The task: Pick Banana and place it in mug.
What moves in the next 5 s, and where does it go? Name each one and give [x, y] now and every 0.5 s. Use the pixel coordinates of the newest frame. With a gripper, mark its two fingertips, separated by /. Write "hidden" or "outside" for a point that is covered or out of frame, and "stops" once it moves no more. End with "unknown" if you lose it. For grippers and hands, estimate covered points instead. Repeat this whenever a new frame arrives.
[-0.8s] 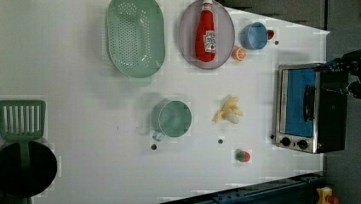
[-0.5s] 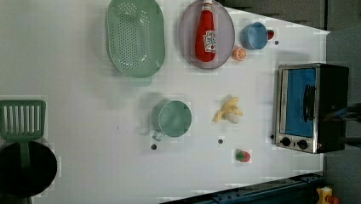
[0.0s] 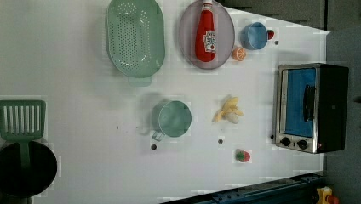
yellow peeled toy banana: [228, 111] [228, 111] [228, 111] [228, 111] [228, 111] [230, 113] [261, 118] [305, 124] [319, 128] [260, 130] [200, 134]
black robot gripper: outside [250, 114]/[270, 125] [241, 111]/[259, 117] [230, 108]/[247, 112] [225, 105]/[235, 107] [226, 107]/[232, 108] [258, 111]/[263, 112] [300, 114]/[306, 116] [314, 117]/[320, 119] [254, 120]/[260, 121] [196, 123]/[201, 125]

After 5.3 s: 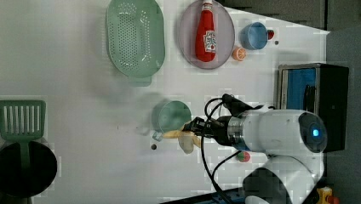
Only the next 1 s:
yellow peeled toy banana: [184, 137] [178, 131] [174, 123]
black robot gripper: [182, 127]/[188, 128] [177, 121]/[183, 123] [183, 115]/[200, 124]

